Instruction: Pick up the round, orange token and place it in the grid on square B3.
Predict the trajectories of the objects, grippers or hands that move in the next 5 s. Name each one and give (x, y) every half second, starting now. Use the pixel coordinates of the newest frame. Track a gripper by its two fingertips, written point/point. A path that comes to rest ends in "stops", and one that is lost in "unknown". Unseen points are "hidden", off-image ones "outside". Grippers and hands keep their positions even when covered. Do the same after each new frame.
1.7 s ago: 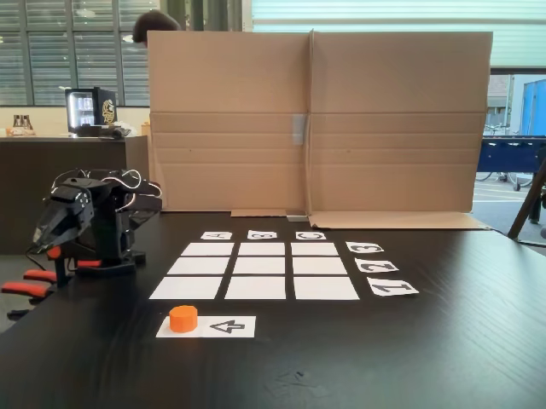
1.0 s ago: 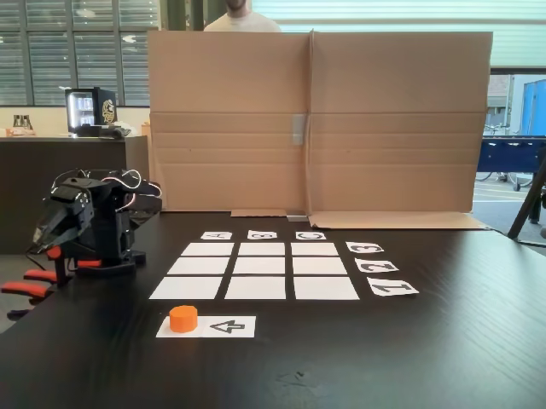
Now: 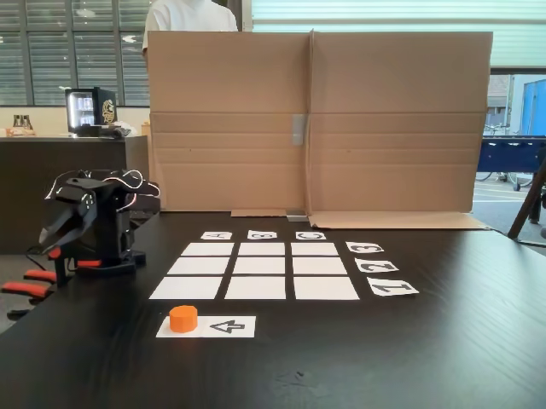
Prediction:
gripper: (37, 255)/(37, 255) (47, 246)/(47, 246) (64, 250)/(64, 250) (96, 270)/(96, 269) (117, 269)/(130, 266) (128, 275)/(171, 273) (139, 287)/(204, 287) (152, 297)/(228, 295) (166, 301)/(243, 300) (167, 307)/(244, 306) (174, 322)/(217, 321)

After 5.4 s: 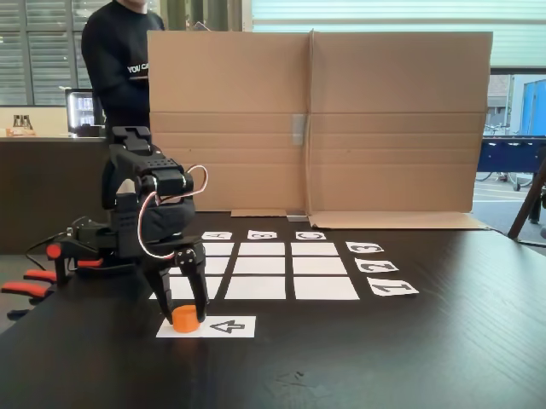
round orange token: (186, 319) (194, 279) (235, 195) (260, 160) (260, 188) (259, 219) (257, 233) (255, 241) (254, 245) stops
gripper: (174, 326)/(189, 325) (178, 298)/(194, 296) (237, 195)/(249, 187) (259, 165)/(267, 157) (256, 192)/(264, 186) (255, 225)/(264, 221) (250, 240)/(259, 237) (248, 245)/(257, 242) (248, 241)/(275, 230) (234, 220)/(264, 197) (178, 220)/(194, 176)

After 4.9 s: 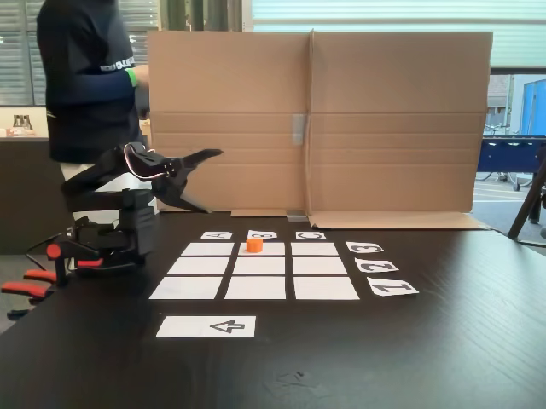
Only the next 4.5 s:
gripper: (206, 213)/(227, 172) (54, 255)/(53, 249) (42, 255)/(42, 254) stops

